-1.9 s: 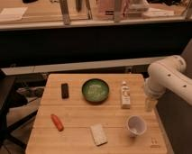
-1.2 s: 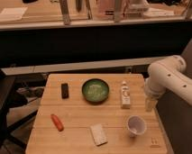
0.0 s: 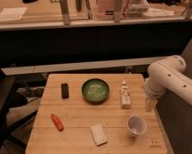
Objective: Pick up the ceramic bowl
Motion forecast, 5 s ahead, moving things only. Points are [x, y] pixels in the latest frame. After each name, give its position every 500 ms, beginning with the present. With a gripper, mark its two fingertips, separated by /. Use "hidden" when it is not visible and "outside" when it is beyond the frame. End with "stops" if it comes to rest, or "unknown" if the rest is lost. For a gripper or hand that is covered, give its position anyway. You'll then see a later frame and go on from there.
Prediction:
robot's right gripper: [148, 111]/[143, 89] [140, 104]/[133, 83] [135, 100]/[126, 81] [131, 98]/[121, 79] [128, 96]/[117, 78] [125, 94]/[114, 77] [123, 93]/[112, 77] [121, 93]/[109, 78] [119, 93]/[106, 79] [118, 93]/[105, 80] [117, 94]/[104, 81]

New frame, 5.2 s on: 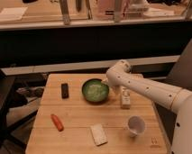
robot's right gripper: [117, 94]/[103, 82] [117, 94]/[102, 83] [116, 94]/[101, 84] [115, 94]/[101, 84] [115, 94]/[100, 84] [114, 94]/[99, 84] stops

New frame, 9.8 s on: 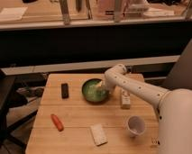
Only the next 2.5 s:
green ceramic bowl: [95, 91] [95, 91] [95, 90] [92, 89] [91, 87] [89, 86]
robot's right gripper: [113, 94]/[97, 88] [113, 94]/[97, 88] [110, 93]/[100, 89] [107, 90]/[104, 89] [105, 86]/[104, 86] [103, 84]/[102, 84]

